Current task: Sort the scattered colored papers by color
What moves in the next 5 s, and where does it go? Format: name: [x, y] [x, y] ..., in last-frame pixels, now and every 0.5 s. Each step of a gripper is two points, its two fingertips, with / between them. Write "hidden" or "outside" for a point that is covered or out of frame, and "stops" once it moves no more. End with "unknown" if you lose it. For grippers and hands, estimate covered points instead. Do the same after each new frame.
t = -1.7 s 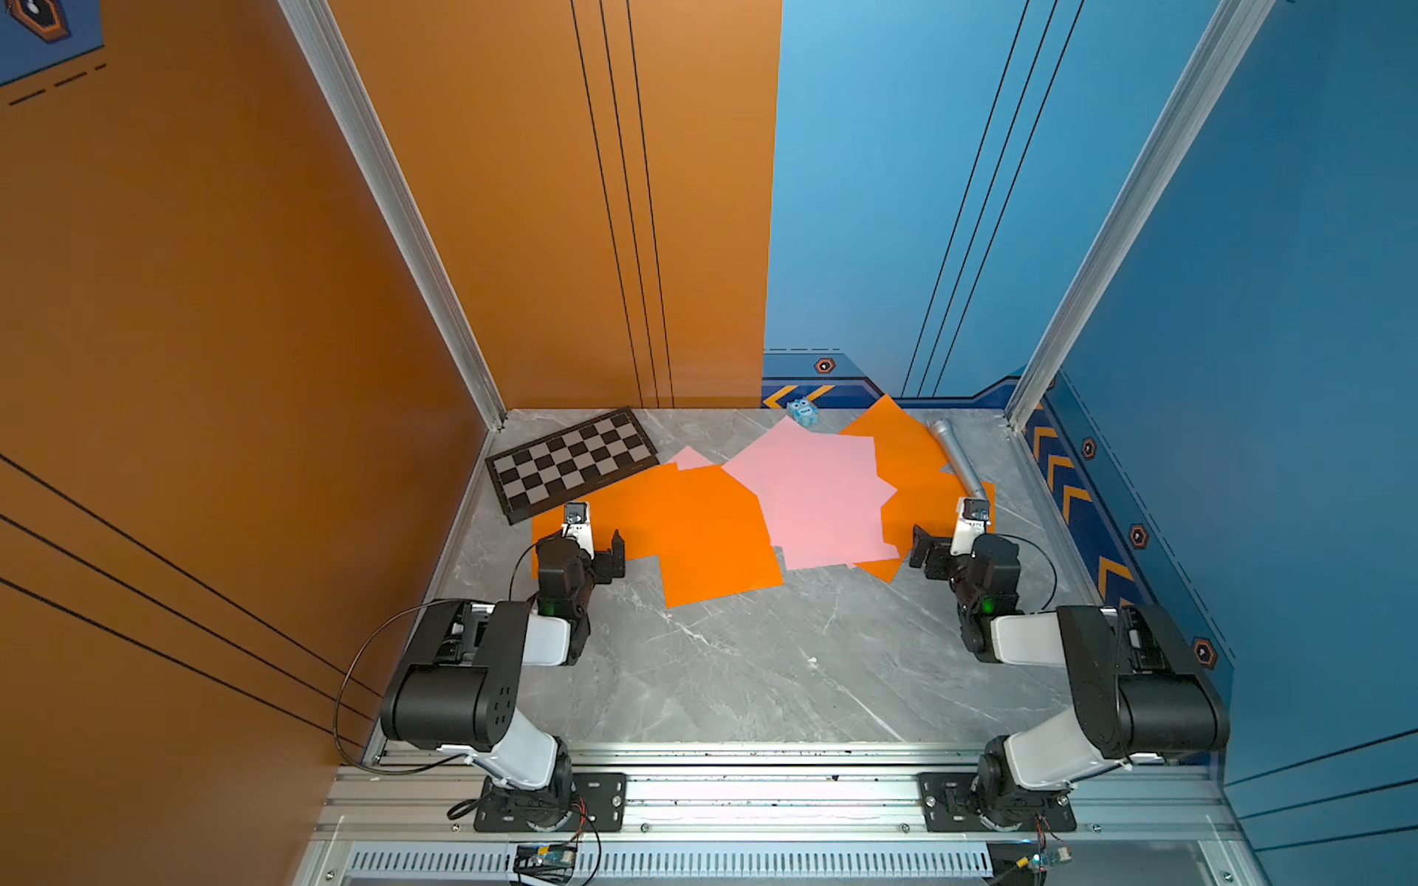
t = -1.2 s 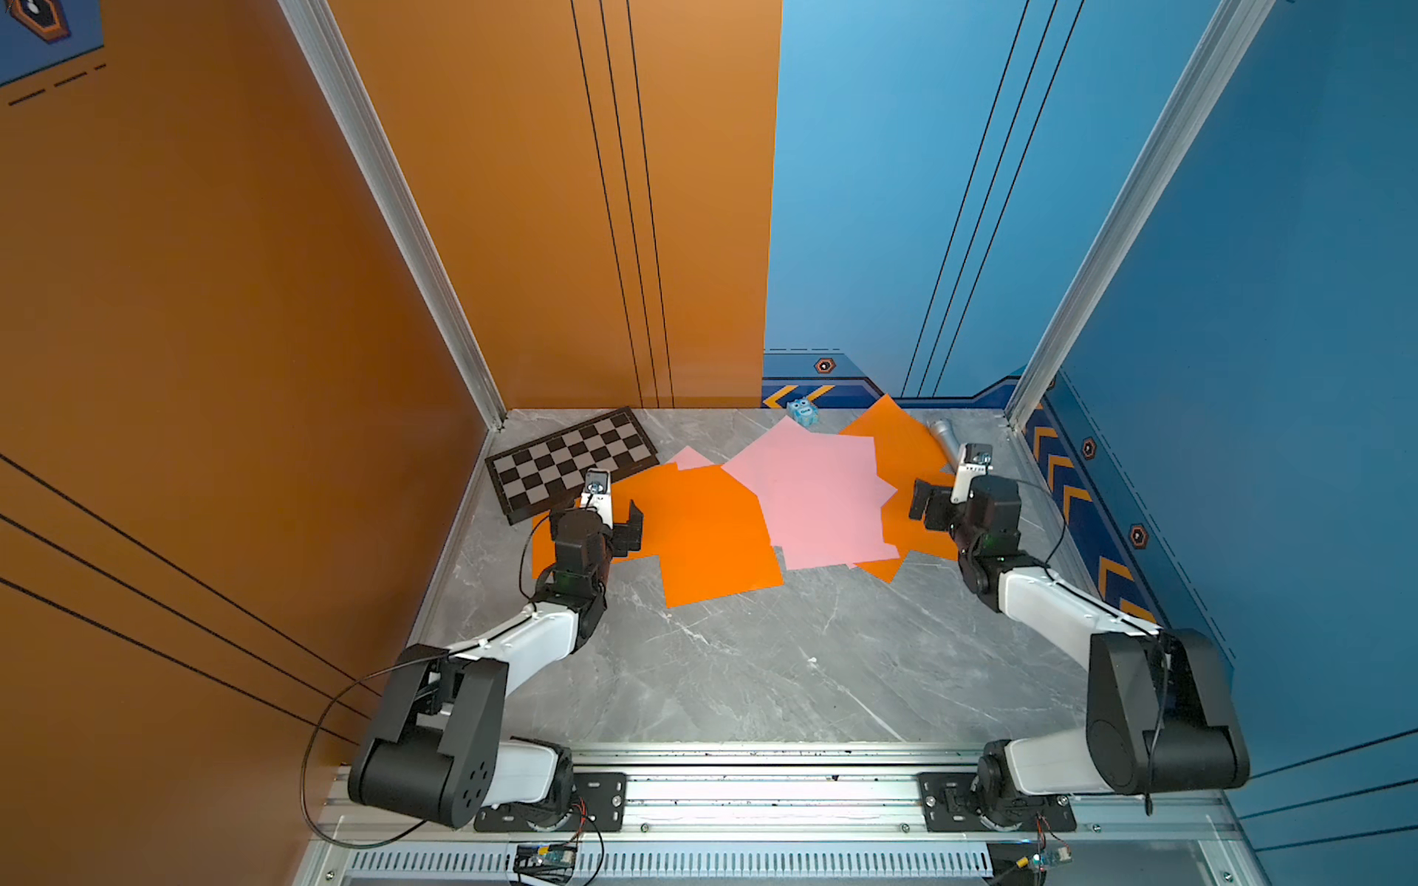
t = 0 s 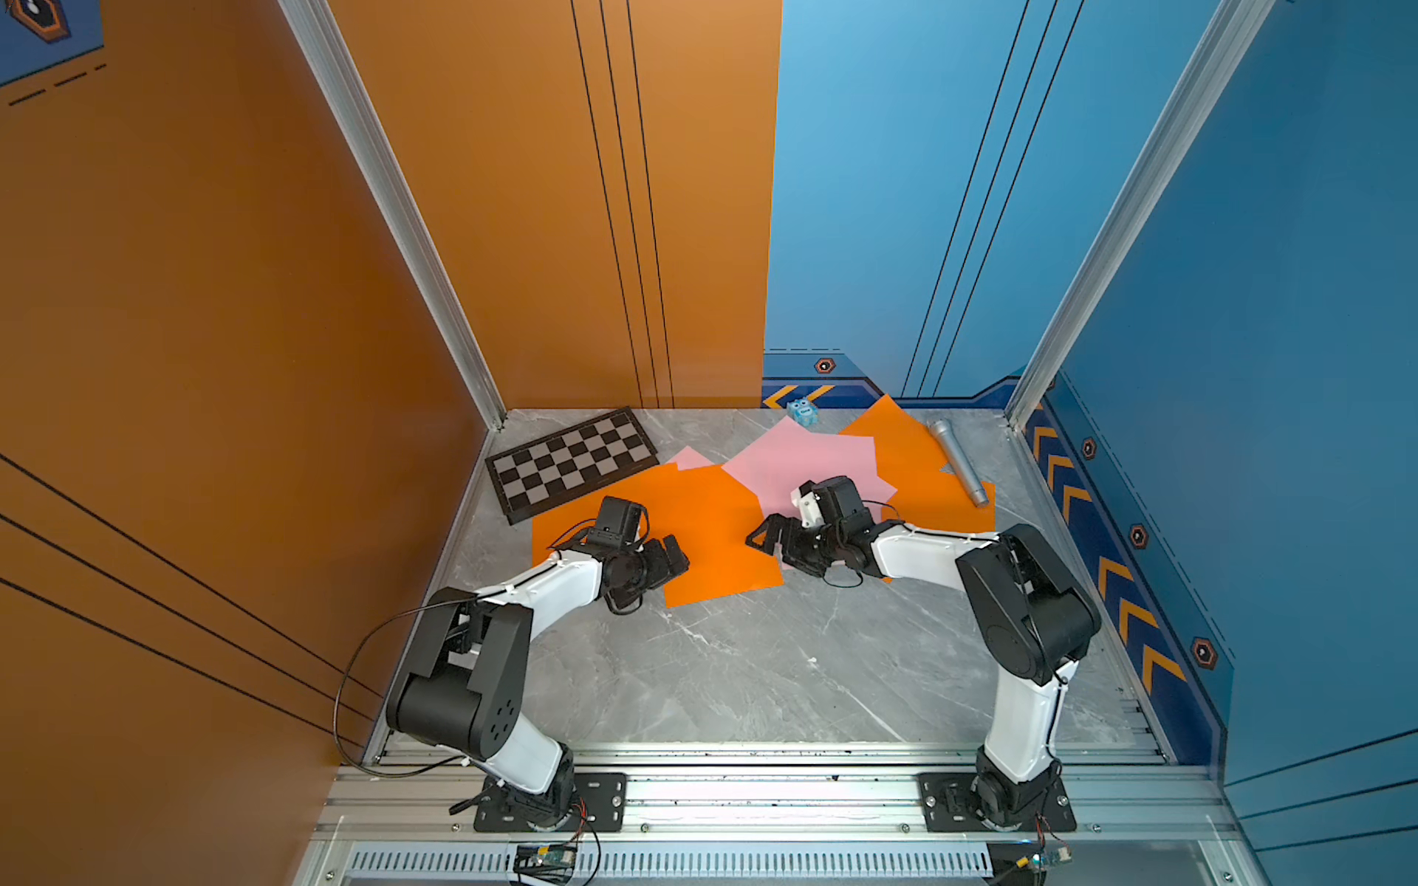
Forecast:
robot's left gripper: [646, 588]/[687, 563] [670, 583]/[704, 555] [682, 588]/[714, 557] [692, 582]/[720, 550] [677, 574]/[702, 540] [657, 588]/[692, 558] [670, 560]/[703, 531] [686, 555]/[716, 527] [692, 566]/[723, 537] [696, 576]/[727, 545] [709, 576]/[735, 541]
robot's right gripper: [748, 541]/[783, 559] [735, 542]/[767, 559] [737, 549]/[764, 561] [744, 560]/[772, 572] [759, 568]/[790, 577] [775, 572]/[811, 582] [764, 537]/[798, 549] [736, 535]/[765, 549] [755, 552]/[768, 561] [777, 529]/[785, 533] [783, 541]/[788, 544]

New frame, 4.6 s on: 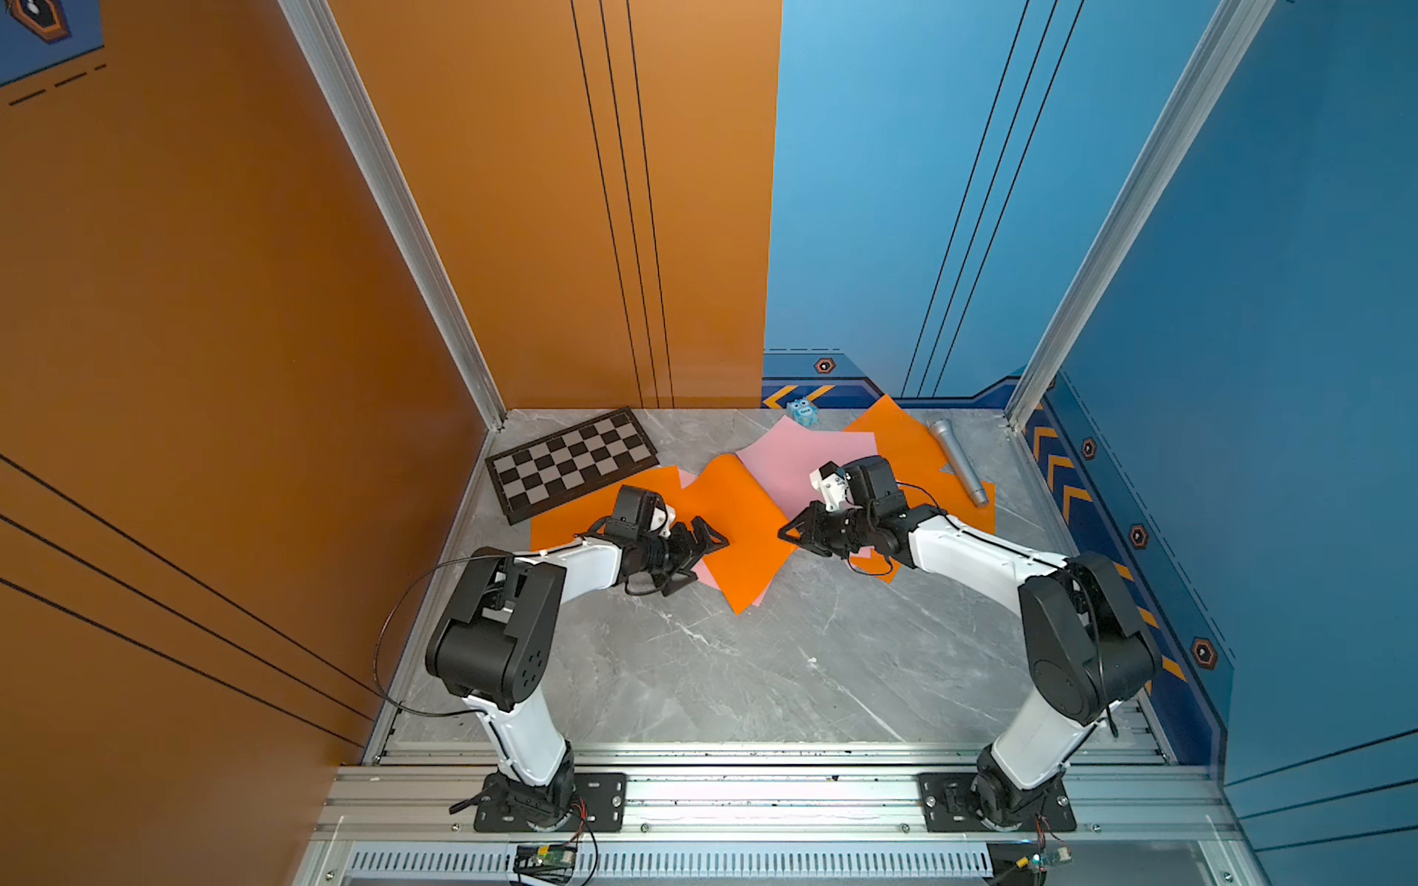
orange paper sheet: [736, 529] [742, 532] [754, 527] [767, 523] [786, 499] [807, 483] [829, 476] [842, 465] [860, 474] [873, 467] [880, 461]
robot's left gripper: [698, 576]/[728, 544] [709, 582]/[736, 546] [730, 579]/[750, 539] [753, 576]/[769, 536] [778, 569]/[785, 530] [792, 511]/[797, 481] [817, 527]/[823, 497] [842, 517]/[844, 488] [830, 512]/[832, 488] [861, 538]/[863, 507] [874, 526]/[872, 495]
robot's right gripper: [779, 534]/[785, 537] [786, 538]/[792, 541] [797, 520]/[802, 524] [808, 506]/[812, 510] [821, 487]/[825, 491] [841, 471]/[844, 475] [859, 451]/[861, 455] [875, 441]/[877, 445] [896, 450]/[897, 453] [904, 445]/[905, 448] [911, 436]/[911, 437]

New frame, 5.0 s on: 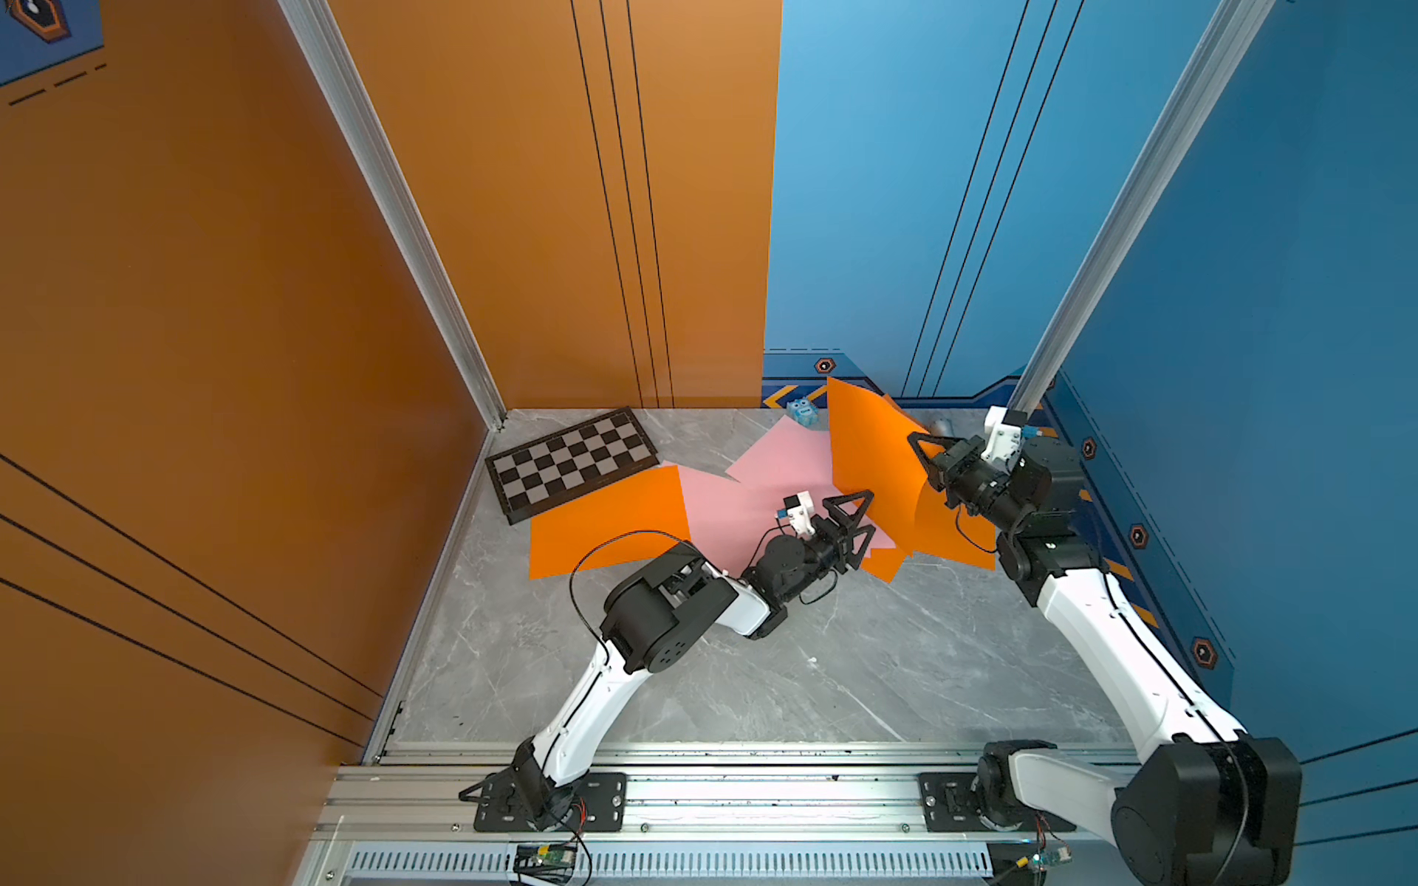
orange paper sheet: [880, 461] [882, 456] [879, 478] [848, 522] [787, 575] [707, 629] [688, 620] [677, 620] stops
robot's left gripper: [874, 526]/[872, 495] [867, 501]/[862, 479] [832, 478]/[832, 477] [789, 493]/[789, 492] [741, 573]/[742, 573] [660, 591]/[661, 591] [638, 574]/[639, 574] [629, 583]/[630, 583] [626, 585]/[627, 584] [579, 562]/[632, 547] [604, 521]/[653, 503]
robot's right gripper: [911, 436]/[911, 437] [927, 438]/[927, 439] [933, 451]/[935, 467] [971, 469]/[980, 508] [939, 499]/[955, 535] [832, 556]/[848, 565] [744, 610]/[745, 610] [719, 647]/[720, 647] [718, 688]/[719, 688] [715, 691]/[716, 690] [738, 535]/[761, 539]

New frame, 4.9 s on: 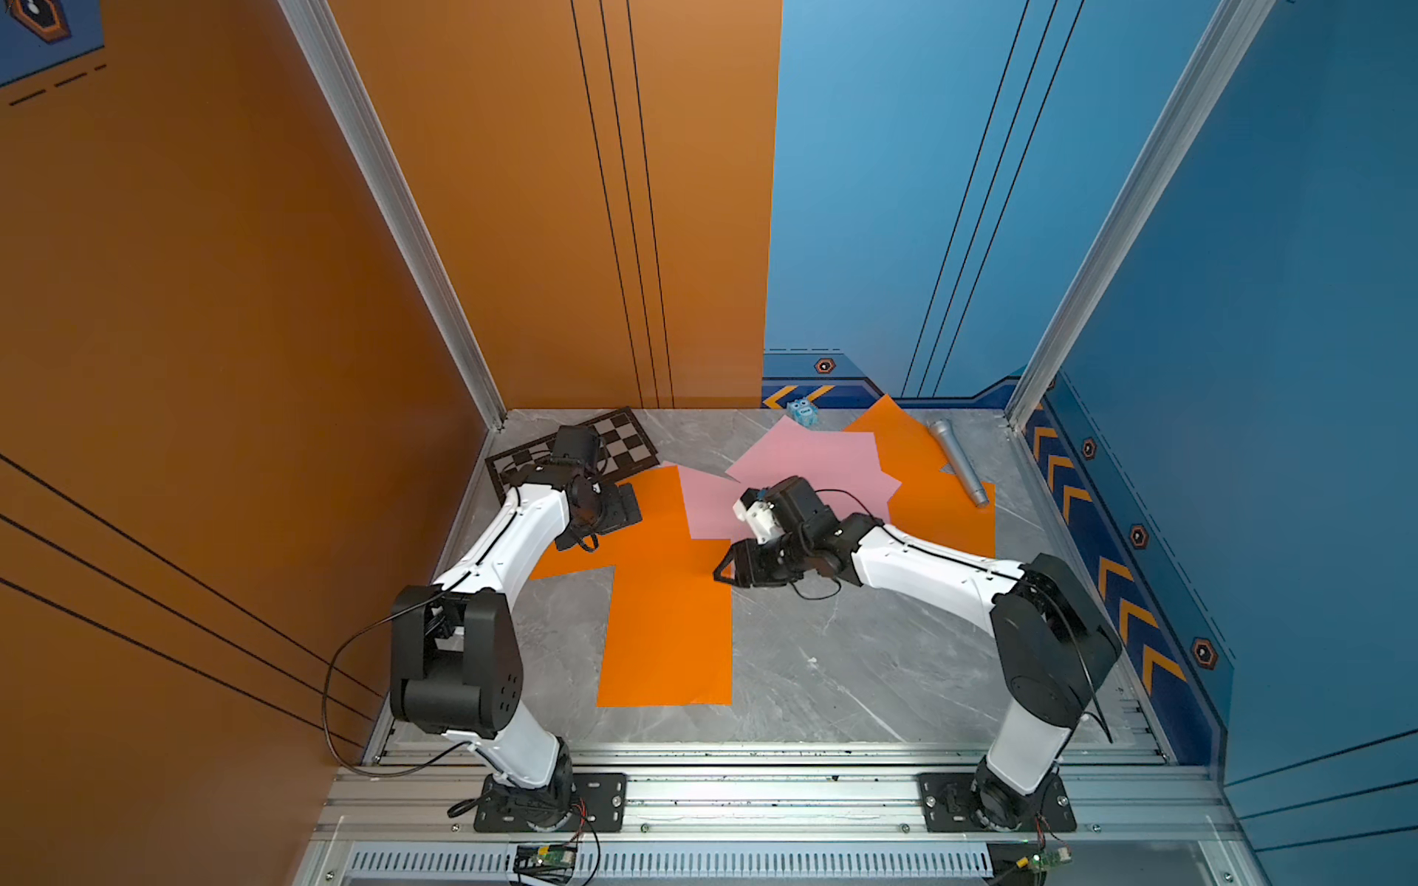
robot's left gripper: [583, 534]/[634, 515] [693, 475]/[736, 463] [755, 476]/[792, 461] [764, 477]/[799, 458] [775, 483]/[809, 461] [780, 484]/[812, 462] stops
robot's right gripper: [715, 577]/[736, 576] [831, 487]/[859, 504] [865, 492]/[895, 513] [865, 487]/[894, 508] [854, 483]/[878, 505] [858, 485]/[881, 509] [868, 485]/[894, 508] [853, 474]/[878, 494] [839, 475]/[858, 496] [837, 496]/[846, 506] [847, 474]/[853, 481]

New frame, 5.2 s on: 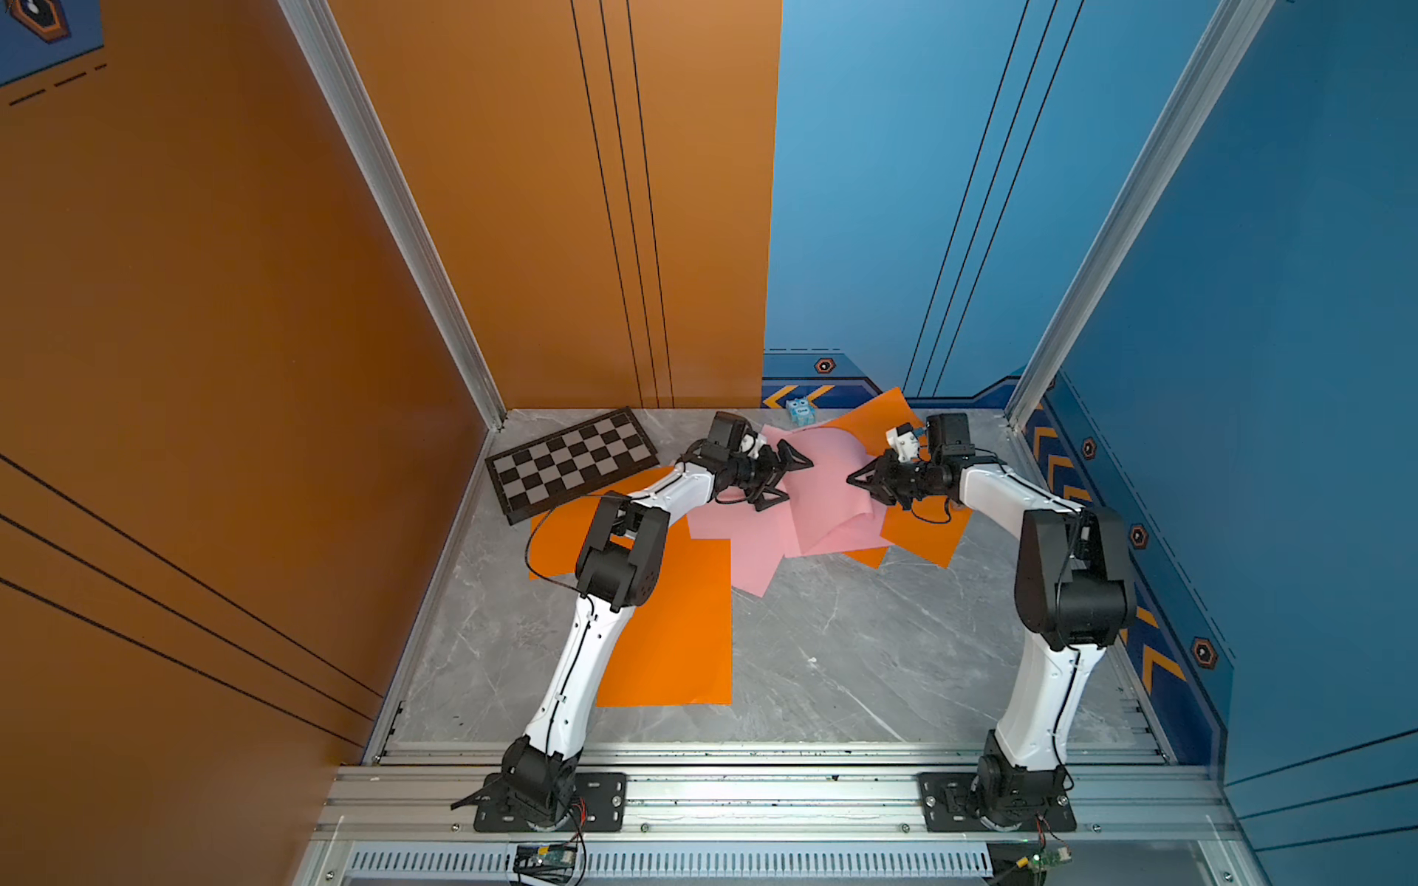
pink paper sheet: [833, 481] [840, 467] [851, 423] [855, 422] [858, 434] [851, 441] [842, 461] [842, 459] [843, 456] [851, 452] [860, 448]
robot's left gripper: [788, 495]/[811, 464] [786, 498]/[807, 465] [812, 452]/[822, 415] [833, 439]/[832, 400] [819, 419]/[819, 417] [823, 422]/[824, 421] [837, 437]/[837, 437] [856, 423]/[856, 423] [835, 404]/[836, 404] [837, 389]/[837, 389] [888, 388]/[888, 388]
robot's right gripper: [848, 479]/[854, 485] [854, 454]/[857, 460] [867, 411]/[869, 417] [883, 421]/[885, 427] [886, 445]/[890, 453] [896, 446]/[914, 473] [904, 492]/[924, 524] [906, 452]/[911, 474] [860, 432]/[852, 458] [862, 426]/[850, 451] [906, 421]/[888, 448]

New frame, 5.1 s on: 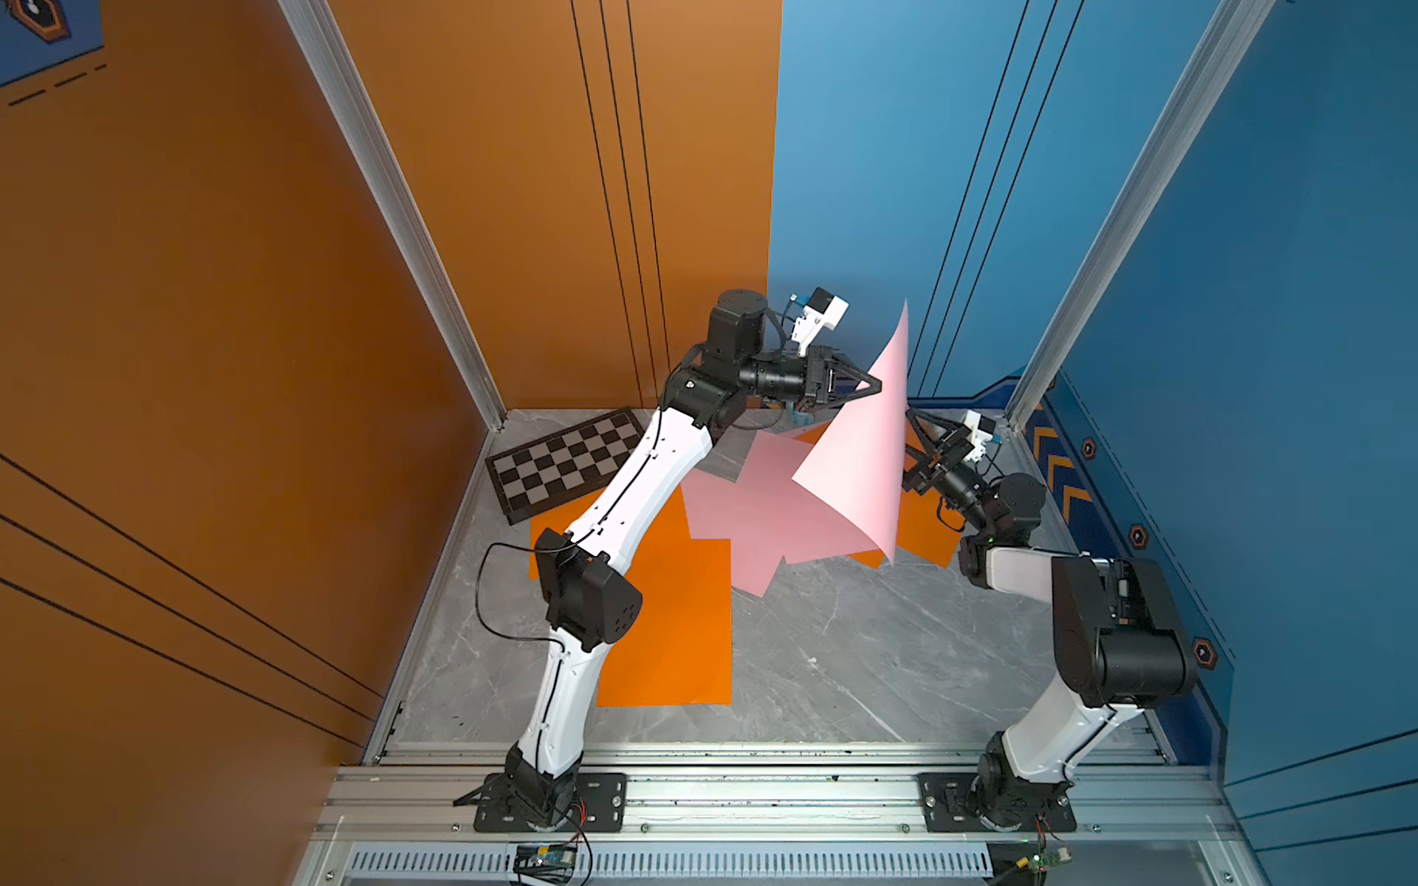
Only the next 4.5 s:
pink paper sheet: [862, 447] [857, 445] [853, 443] [847, 480] [835, 531] [811, 620] [832, 635] stops
robot's left gripper: [878, 386]/[878, 386] [828, 399]/[828, 399] [808, 409]/[809, 409] [799, 415]/[805, 411] [695, 470]/[726, 442] [701, 495]/[735, 470] [700, 499]/[734, 475] [702, 500]/[737, 476] [702, 500]/[738, 477] [721, 468]/[755, 448]
robot's right gripper: [908, 412]/[888, 440] [916, 397]/[894, 417] [913, 415]/[900, 430] [891, 447]/[891, 449] [876, 513]/[877, 514] [857, 597]/[859, 597] [864, 593]/[865, 593] [871, 601]/[873, 601] [866, 594]/[900, 596] [879, 522]/[926, 538]

